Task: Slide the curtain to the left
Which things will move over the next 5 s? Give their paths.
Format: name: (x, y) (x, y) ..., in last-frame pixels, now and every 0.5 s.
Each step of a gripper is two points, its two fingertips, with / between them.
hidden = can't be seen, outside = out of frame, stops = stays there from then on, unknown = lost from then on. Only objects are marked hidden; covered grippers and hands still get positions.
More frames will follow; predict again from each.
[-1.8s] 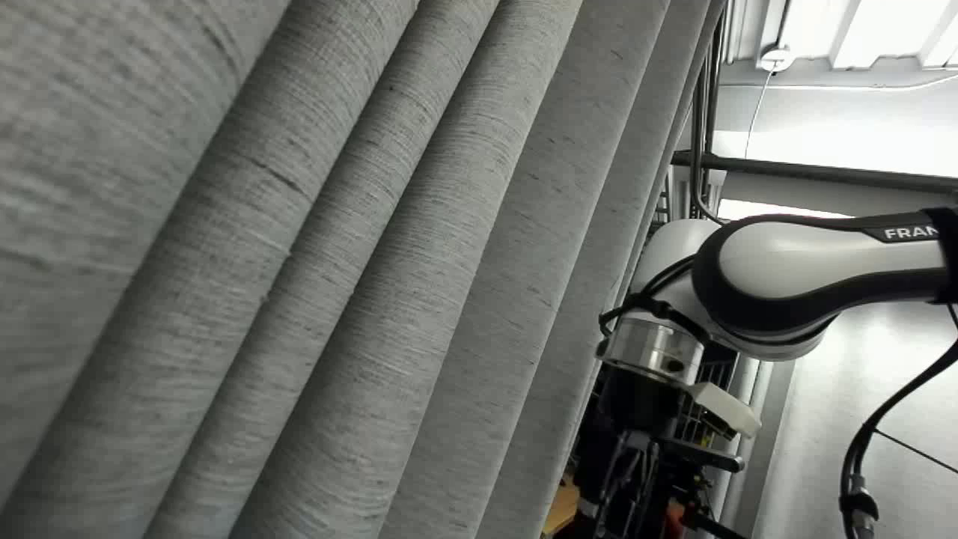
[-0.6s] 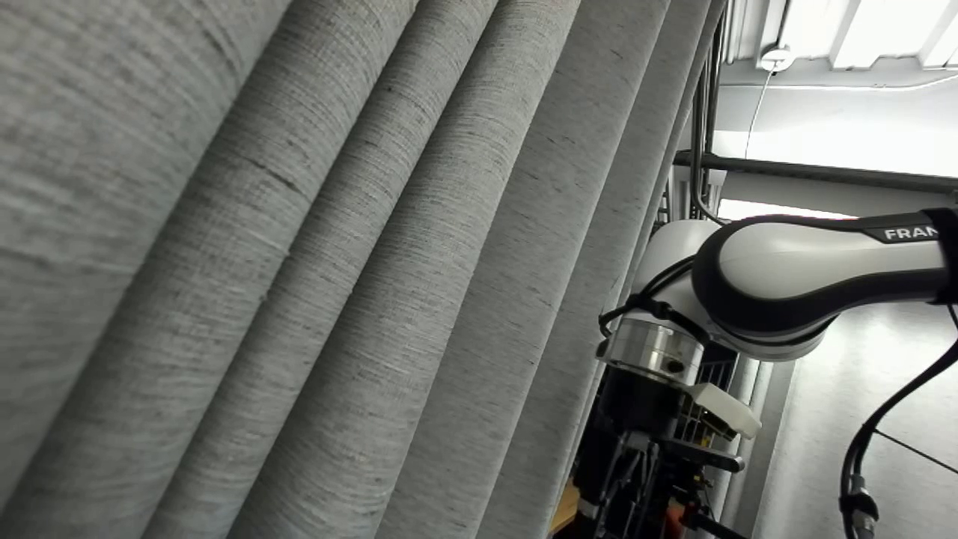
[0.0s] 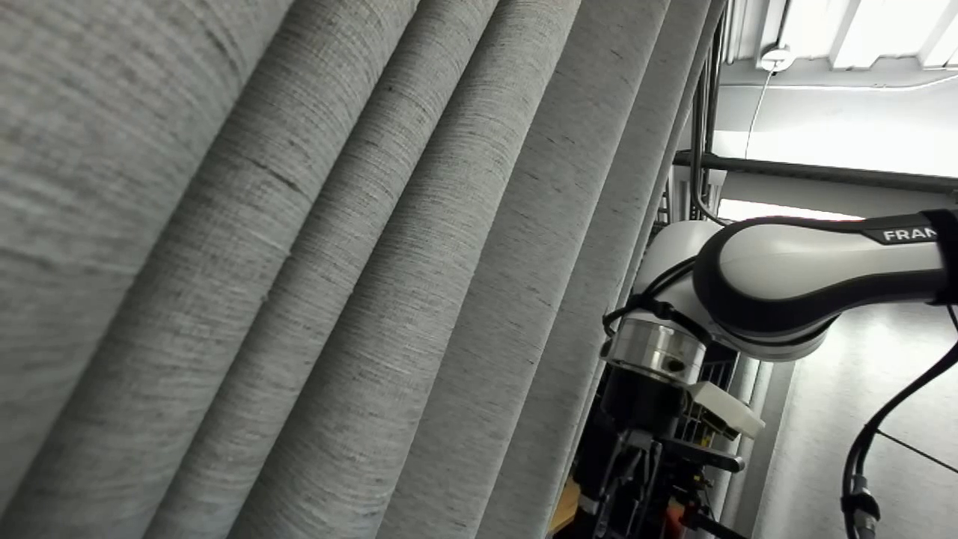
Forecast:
gripper: (619, 531)/outside (630, 503)/(586, 494) (632, 490)/(583, 474) (649, 495)/(601, 483) (695, 487)/(646, 479) (681, 400)/(638, 388) (678, 382)/(636, 367) (665, 379)/(624, 365) (640, 356)/(603, 343) (632, 327)/(597, 315) (637, 314)/(602, 303)

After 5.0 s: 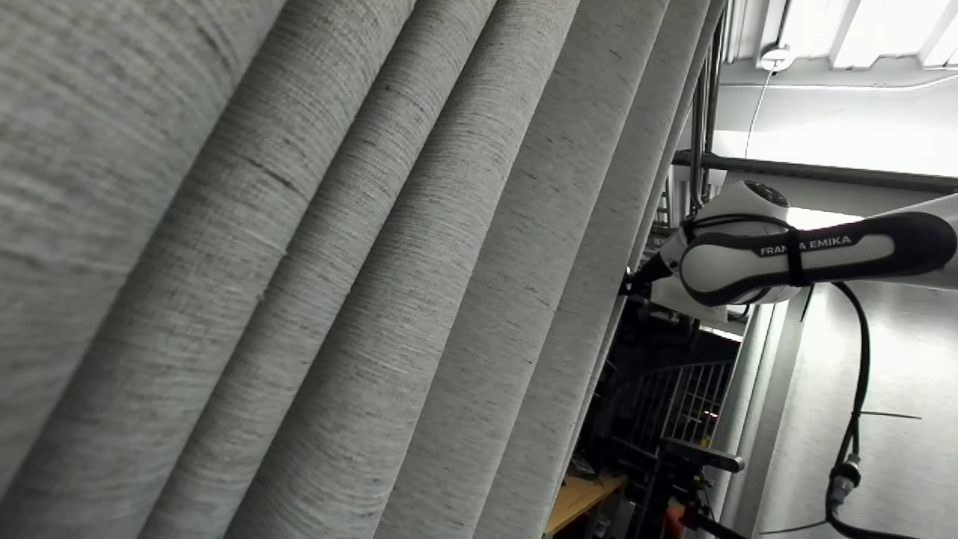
gray curtain: (322, 258) (322, 258) (319, 256) (315, 256) (305, 255) (290, 251) (266, 249) (245, 247) (233, 249) (229, 249) (225, 249)
gripper: (637, 314)/(602, 303) (624, 311)/(589, 300) (607, 307)/(586, 301) (593, 300)/(592, 300) (558, 277)/(557, 277) (517, 230)/(516, 229) (472, 183)/(472, 183) (448, 163)/(447, 162) (437, 141)/(436, 140) (400, 81)/(399, 80) (373, 12)/(372, 10)

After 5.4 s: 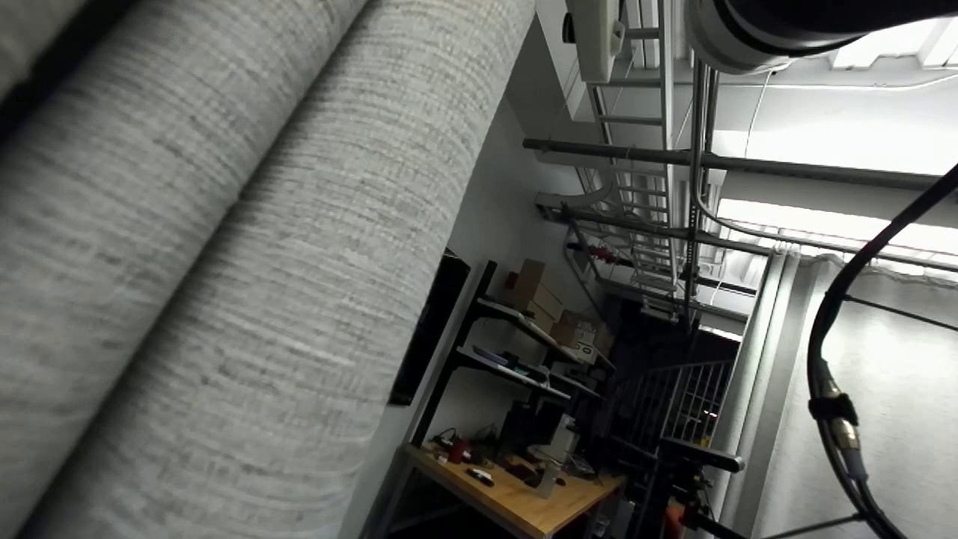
gray curtain: (222, 249) (221, 250) (216, 249) (204, 246) (177, 239) (151, 232) (200, 242) (255, 248) (276, 253) (284, 253) (294, 256)
gripper: outside outside outside outside outside outside (269, 309)/(189, 346) (479, 320)/(446, 342) (600, 335)/(566, 343) (624, 337)/(581, 334) (623, 337)/(578, 330)

